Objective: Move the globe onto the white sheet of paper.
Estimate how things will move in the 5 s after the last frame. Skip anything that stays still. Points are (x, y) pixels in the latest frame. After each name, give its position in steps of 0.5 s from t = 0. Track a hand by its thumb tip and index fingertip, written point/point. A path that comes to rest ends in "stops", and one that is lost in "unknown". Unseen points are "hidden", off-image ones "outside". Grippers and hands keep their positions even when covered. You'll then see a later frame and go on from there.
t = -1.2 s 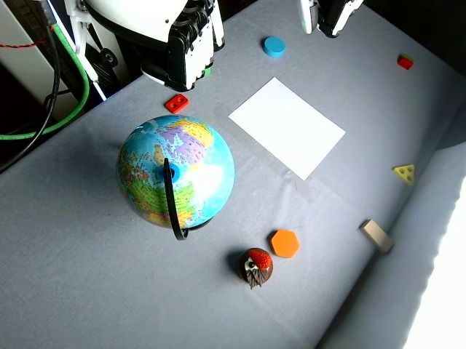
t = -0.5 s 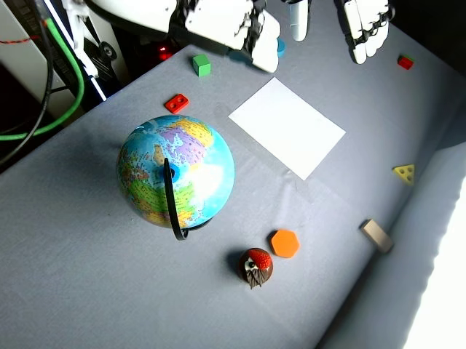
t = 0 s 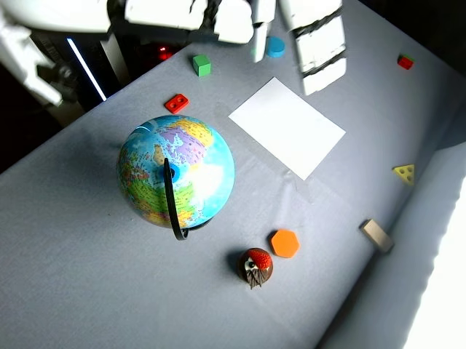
small globe on black stand: (175, 174) (175, 174) (175, 174) (175, 174) (175, 174) (175, 174) (175, 174) (177, 173) (186, 167) (218, 149) (255, 128)
left white robot hand: (164, 0)/(244, 6) (149, 30)/(231, 80) (135, 76)/(212, 142) (122, 132)/(188, 197) (109, 188)/(165, 251) (102, 206)/(157, 256) (100, 199)/(160, 228) (105, 187)/(165, 209) (119, 179)/(177, 199) (147, 164)/(204, 183) (180, 147)/(232, 164)
right white robot hand: (257, 61)/(309, 94) (235, 76)/(285, 108) (228, 83)/(277, 113) (232, 84)/(279, 112) (235, 85)/(281, 112) stops

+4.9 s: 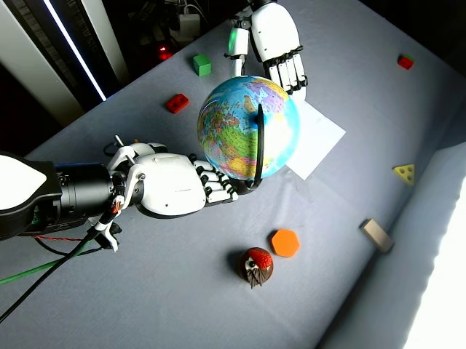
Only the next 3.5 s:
small globe on black stand: (248, 132) (280, 108) (298, 95) (302, 84) (296, 85) stops
left white robot hand: (173, 151)/(227, 169) (209, 132)/(252, 148) (228, 119)/(267, 133) (234, 109)/(273, 123) (222, 104)/(267, 121) (203, 87)/(255, 112) (187, 65)/(241, 104) (171, 42)/(226, 96)
right white robot hand: (236, 87)/(281, 111) (232, 87)/(277, 113) (231, 86)/(276, 113) (232, 81)/(278, 109) (232, 74)/(280, 103) (222, 72)/(271, 98) (199, 74)/(250, 99) (175, 77)/(229, 99)

